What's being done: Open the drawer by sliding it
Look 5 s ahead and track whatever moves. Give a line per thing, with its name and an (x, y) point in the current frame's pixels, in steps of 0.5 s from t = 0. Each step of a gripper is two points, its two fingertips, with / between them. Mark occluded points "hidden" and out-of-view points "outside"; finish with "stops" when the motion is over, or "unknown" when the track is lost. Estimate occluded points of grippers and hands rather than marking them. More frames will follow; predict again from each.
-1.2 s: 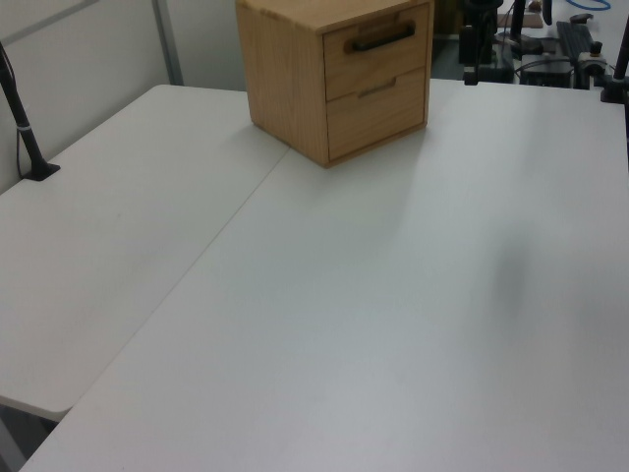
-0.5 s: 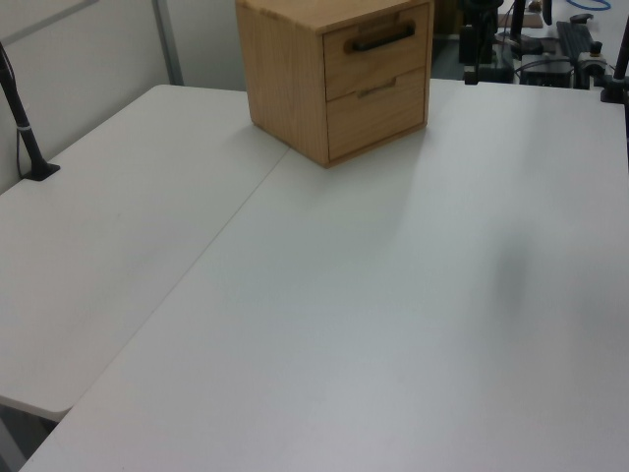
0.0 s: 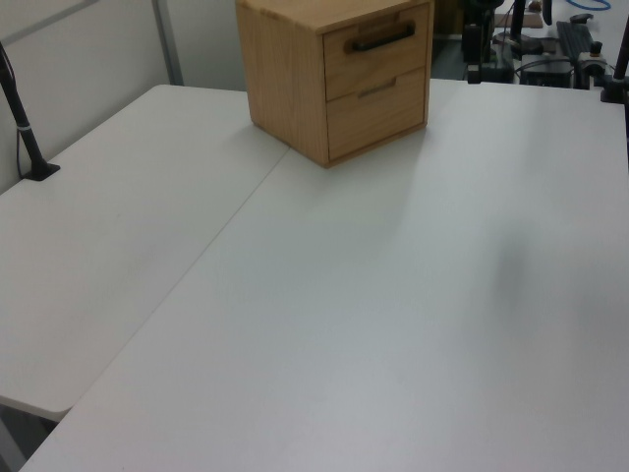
wooden drawer with black handle: (338, 39) (338, 39) (338, 39) (338, 39) (338, 39) (338, 39) (340, 40) (355, 46) (374, 55) (379, 57) (379, 57)
gripper: (483, 63)/(475, 83) (468, 45)/(471, 65) (422, 35)/(438, 63) (388, 42)/(406, 70) (381, 44)/(395, 70) (381, 34)/(394, 60) (384, 42)/(387, 48) (400, 48)/(403, 54) (441, 51)/(442, 53) (458, 67)/(460, 69) (464, 72)/(477, 90)

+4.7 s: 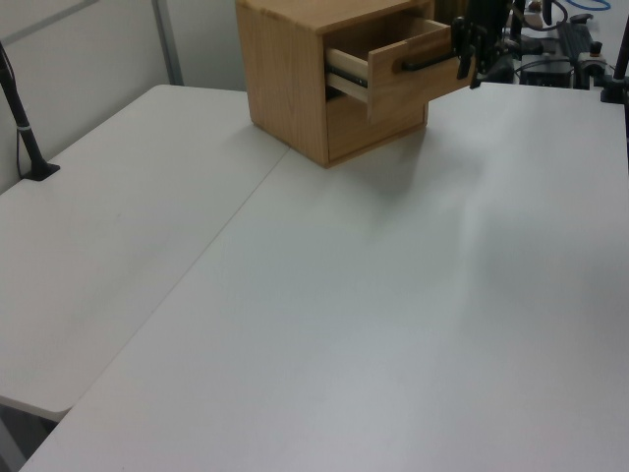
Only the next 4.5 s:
gripper: (462, 79)/(473, 87) (464, 67)/(478, 90) (464, 67)/(478, 90) (464, 67)/(478, 90) (467, 69)/(474, 92) (467, 69)/(474, 92) (467, 69)/(474, 92) (475, 72)/(472, 94) (476, 67)/(474, 88) (473, 65)/(462, 85)

